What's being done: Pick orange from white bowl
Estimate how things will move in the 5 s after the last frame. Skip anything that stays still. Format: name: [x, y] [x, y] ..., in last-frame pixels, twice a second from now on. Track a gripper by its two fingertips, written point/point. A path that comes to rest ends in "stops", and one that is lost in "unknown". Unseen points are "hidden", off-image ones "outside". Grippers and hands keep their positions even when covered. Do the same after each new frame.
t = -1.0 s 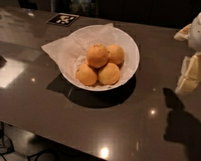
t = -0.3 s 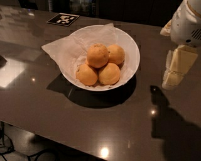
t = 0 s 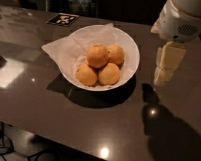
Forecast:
robot gripper: [159, 84]/[152, 31] [156, 83]/[151, 29] [145, 77]/[137, 23] [138, 74]/[127, 19] [132, 70]/[120, 15] [118, 63]/[105, 12] [111, 61]/[98, 16] [107, 62]/[96, 23] [105, 63]/[95, 26] [103, 65]/[95, 33] [102, 68]/[95, 39]

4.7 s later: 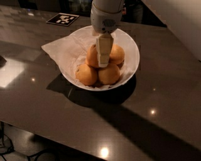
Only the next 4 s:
round orange: [97, 56] [97, 56] [97, 56] [97, 55] [97, 55] [95, 49] [96, 49] [98, 51] [102, 54]
robot gripper: [103, 66]/[95, 35] [102, 70]/[95, 41] [100, 69]/[95, 44] [100, 66]/[96, 46] [100, 66]/[96, 46] [98, 61]/[93, 39] [98, 62]/[93, 38] [100, 65]/[96, 39] [103, 70]/[100, 40]

